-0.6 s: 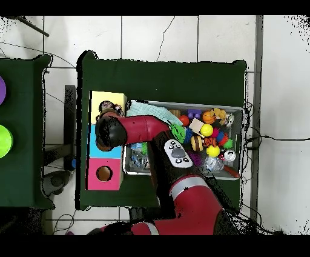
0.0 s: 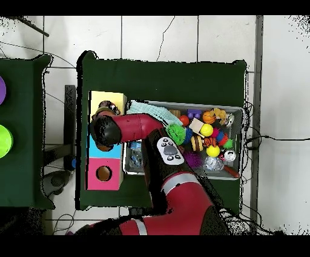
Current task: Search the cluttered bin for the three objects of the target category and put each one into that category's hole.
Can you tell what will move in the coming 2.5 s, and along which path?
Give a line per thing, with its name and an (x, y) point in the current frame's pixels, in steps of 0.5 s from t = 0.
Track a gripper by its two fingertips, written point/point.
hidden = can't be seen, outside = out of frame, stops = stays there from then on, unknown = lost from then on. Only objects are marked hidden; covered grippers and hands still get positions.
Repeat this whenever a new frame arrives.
gripper: (104, 108)/(104, 108) (105, 108)/(105, 108) (104, 110)/(104, 110) (108, 109)/(108, 109) (114, 106)/(114, 106) (119, 104)/(119, 104)

